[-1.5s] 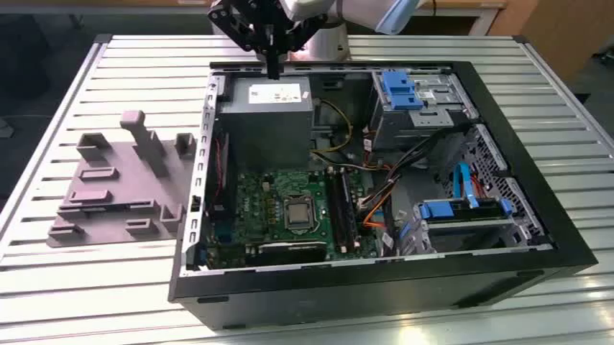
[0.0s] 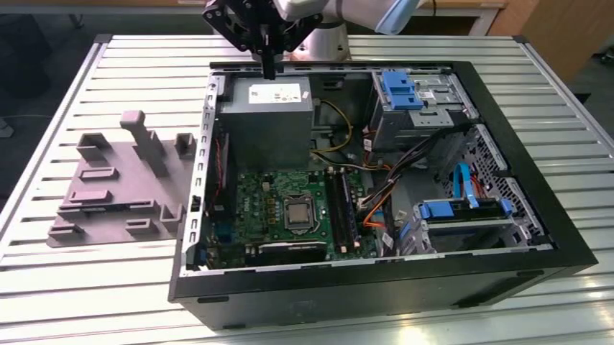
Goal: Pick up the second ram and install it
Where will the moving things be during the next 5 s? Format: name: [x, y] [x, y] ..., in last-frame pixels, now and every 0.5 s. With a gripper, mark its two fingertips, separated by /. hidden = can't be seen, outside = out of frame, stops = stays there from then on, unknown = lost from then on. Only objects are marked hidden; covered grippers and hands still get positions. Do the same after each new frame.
gripper: [271, 80]/[271, 80] [269, 80]/[269, 80] [267, 80]/[267, 80] [266, 80]/[265, 80] [262, 80]/[262, 80] [261, 80]/[260, 80] [259, 80]/[258, 80] [256, 80]/[255, 80] [253, 81]/[252, 81] [249, 81]/[249, 81] [246, 81]/[246, 81]

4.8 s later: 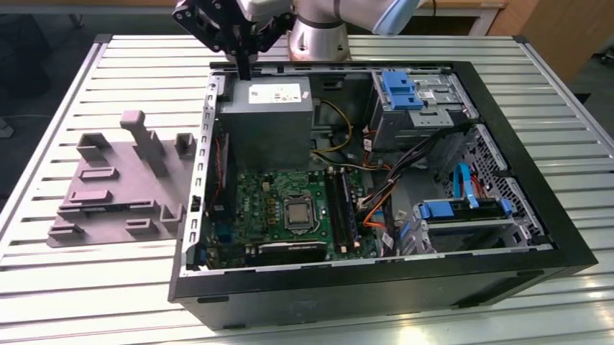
gripper: [247, 81]/[247, 81] [244, 81]/[243, 81] [239, 81]/[239, 81] [235, 81]/[235, 81] [231, 81]/[231, 81] [227, 82]/[226, 82] [222, 82]/[222, 82] [217, 82]/[217, 82] [212, 82]/[211, 82] [207, 82]/[207, 82] [202, 83]/[202, 83]

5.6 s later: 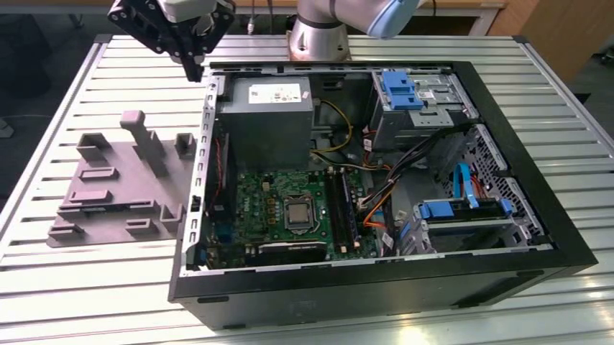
gripper: [197, 83]/[197, 83] [193, 83]/[192, 83] [189, 83]/[188, 83] [185, 83]/[184, 83] [180, 83]/[180, 83] [176, 83]/[176, 83] [172, 84]/[172, 84] [170, 84]/[169, 84] [167, 84]/[167, 84] stops

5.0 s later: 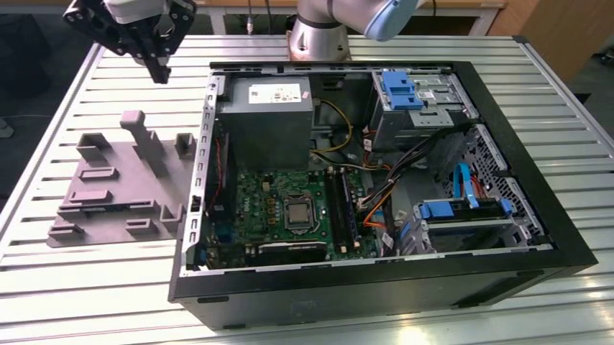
gripper: [164, 85]/[163, 85] [162, 85]/[162, 85] [160, 85]/[159, 85] [156, 85]/[156, 85] [152, 86]/[152, 86] [148, 86]/[148, 86] [145, 86]/[144, 86] [142, 87]/[141, 87] [138, 87]/[138, 88] [136, 88]/[135, 89] [133, 90]/[133, 90]

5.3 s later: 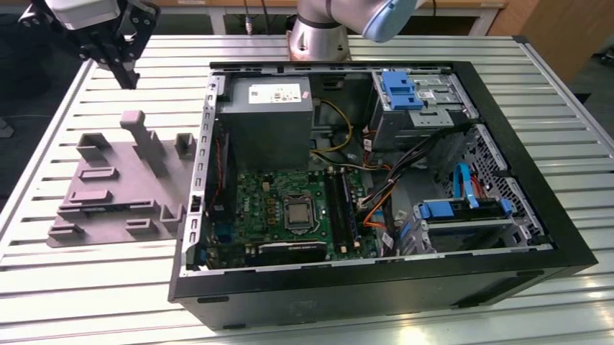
gripper: [132, 90]/[131, 90] [129, 92]/[128, 92] [126, 93]/[125, 93] [123, 95]/[122, 95] [120, 96]/[119, 96] [116, 97]/[116, 97] [113, 99]/[112, 99] [110, 100]/[109, 100] [106, 101]/[106, 101] [103, 102]/[102, 102] [99, 104]/[98, 104]

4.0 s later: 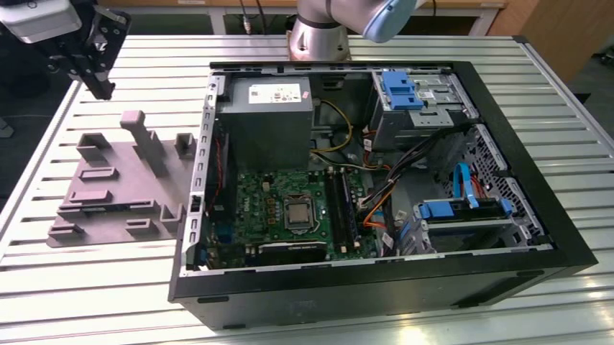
gripper: [106, 101]/[106, 101] [103, 102]/[102, 102] [99, 104]/[98, 104] [95, 105]/[95, 105] [91, 107]/[91, 107] [89, 108]/[88, 108] [86, 109]/[86, 109] [84, 111]/[83, 111] [82, 113]/[81, 113] [80, 115]/[79, 115] [78, 117]/[78, 117]

